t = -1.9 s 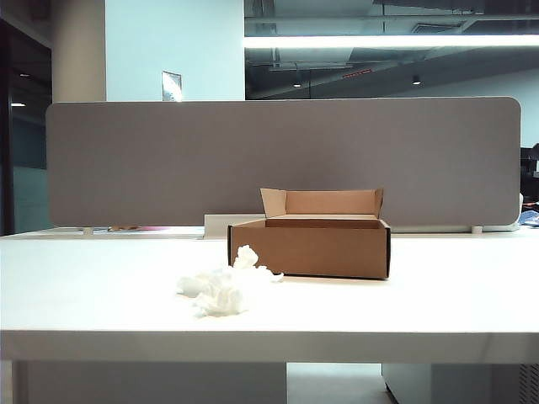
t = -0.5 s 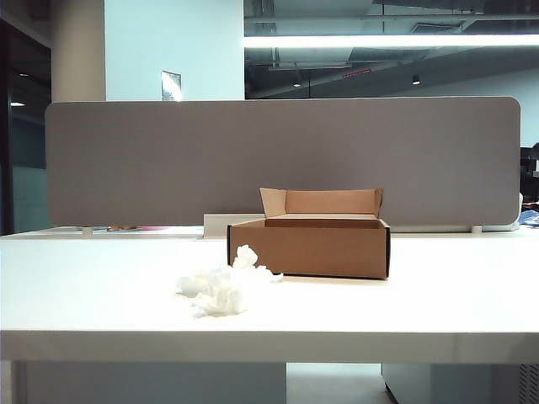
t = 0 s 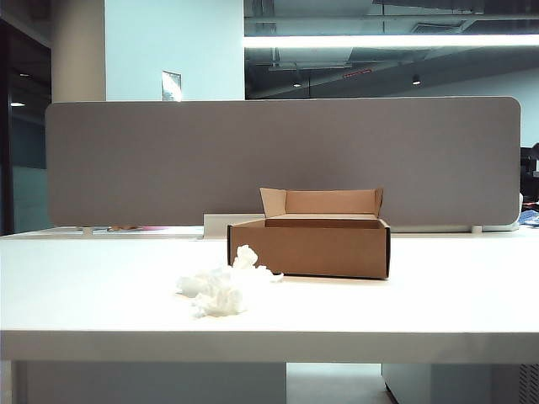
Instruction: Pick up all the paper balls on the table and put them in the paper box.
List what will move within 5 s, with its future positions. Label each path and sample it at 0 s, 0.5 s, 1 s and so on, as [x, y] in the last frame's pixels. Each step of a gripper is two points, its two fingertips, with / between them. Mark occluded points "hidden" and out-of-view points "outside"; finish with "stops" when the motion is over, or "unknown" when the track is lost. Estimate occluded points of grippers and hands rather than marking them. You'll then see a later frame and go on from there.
white paper ball: [197, 284] [197, 284] [197, 284] [197, 284] [197, 284] [197, 284] [196, 286] [204, 272] [239, 214] [268, 205] hidden
robot's left gripper: outside outside/[2, 38] [68, 82]/[70, 81] [149, 146]/[151, 145] [186, 201]/[188, 200] [205, 244]/[225, 240] [205, 273]/[226, 273] [205, 277]/[206, 277] [251, 160]/[253, 160] [253, 199]/[291, 202] [234, 185]/[273, 182]
robot's right gripper: outside outside [477, 107]/[477, 107] [427, 156]/[427, 156] [380, 174]/[380, 174] [364, 174]/[364, 174] [365, 175]/[365, 175] [366, 176]/[366, 176] [368, 179]/[368, 179] stops

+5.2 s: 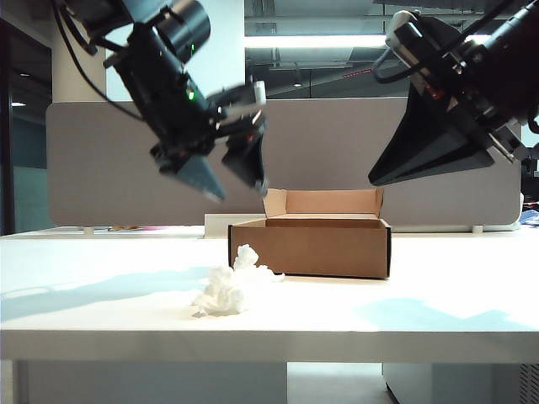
white paper ball: [253, 268] [257, 268] [266, 269] [272, 230] [289, 170] [286, 175] [282, 187] [294, 187] [310, 175] [284, 193] [282, 209]
robot's left gripper: [225, 200]/[266, 198] [219, 270]/[262, 265] [244, 280]/[263, 278] [253, 258]/[256, 258] [279, 164]/[281, 164] [280, 192]/[308, 193] [271, 179]/[311, 178] [282, 205]/[300, 203] [297, 186]/[300, 186] [273, 205]/[317, 195] [266, 221]/[309, 214]
robot's right gripper: [370, 182]/[370, 182] [370, 182]/[370, 182] [370, 182]/[370, 182] [369, 182]/[369, 182] [369, 182]/[369, 182] [369, 182]/[369, 182] [371, 184]/[371, 184] [371, 185]/[371, 185] [371, 185]/[371, 185] [370, 185]/[370, 185] [368, 167]/[368, 167]

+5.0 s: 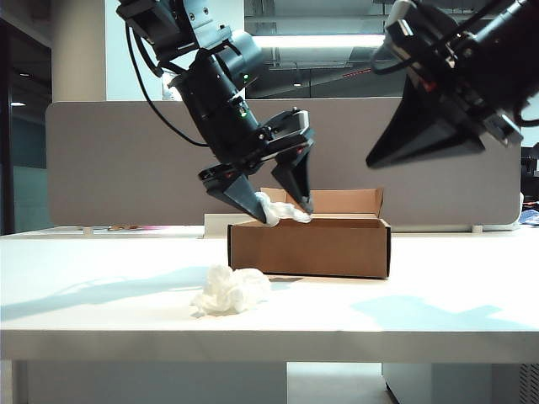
white paper ball: [280, 210] [304, 201] [296, 206] [295, 197] [299, 181] [305, 184] [323, 171] [344, 159] [343, 177] hidden hidden
robot's left gripper: [265, 221]/[309, 214] [275, 204]/[277, 204] [272, 205]/[318, 201] [278, 209]/[304, 213] [288, 181]/[318, 186] [300, 171]/[331, 162] [320, 177]/[350, 160] [344, 162]/[373, 139] [339, 161]/[369, 137] [259, 179]/[290, 161] [225, 237]/[264, 217]
robot's right gripper: [368, 168]/[368, 168] [380, 146]/[380, 146] [380, 146]/[380, 146] [377, 126]/[377, 126] [344, 139]/[344, 139] [330, 152]/[330, 152] [320, 142]/[320, 142] [319, 141]/[319, 141] [326, 148]/[326, 148] [336, 163]/[336, 163] [341, 181]/[341, 181]

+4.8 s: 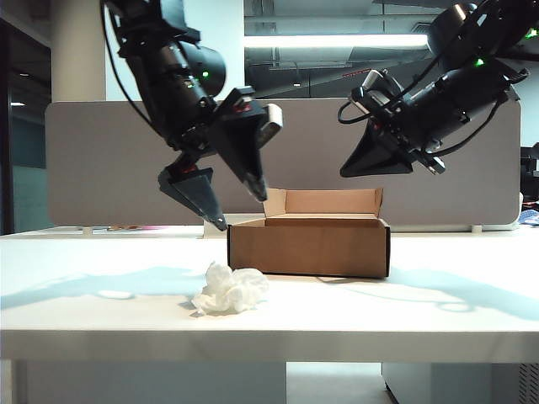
white paper ball: [230, 292] [230, 292] [227, 273] [281, 190] [297, 191] [298, 239] stops
robot's left gripper: [219, 230]/[256, 204] [215, 250]/[256, 245] [224, 291]/[232, 293] [277, 187]/[279, 188] [299, 184]/[338, 193] [289, 184]/[329, 190] [282, 137]/[286, 137] [262, 95]/[265, 94] [244, 117]/[245, 116] [216, 106]/[218, 105] [194, 79]/[195, 78]
robot's right gripper: [340, 176]/[340, 176] [350, 173]/[350, 173] [397, 70]/[397, 70] [408, 54]/[408, 54] [413, 59]/[413, 59] [413, 57]/[413, 57] [457, 35]/[457, 35] outside outside outside outside

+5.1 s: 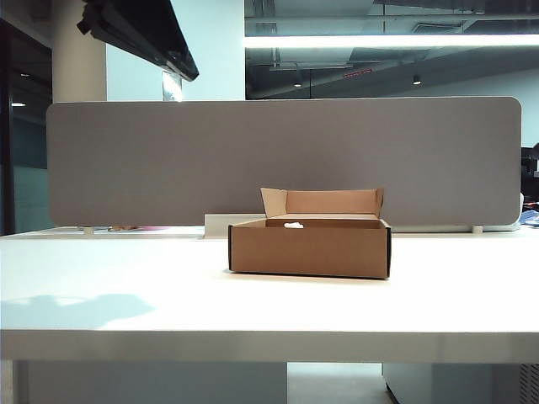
robot's left gripper: [193, 78]/[194, 77] [190, 79]/[192, 78] [200, 68]/[201, 68] [203, 64]/[205, 63] [203, 64]/[205, 63] [199, 60]/[200, 59] [174, 83]/[176, 82] [130, 104]/[132, 103] outside outside outside

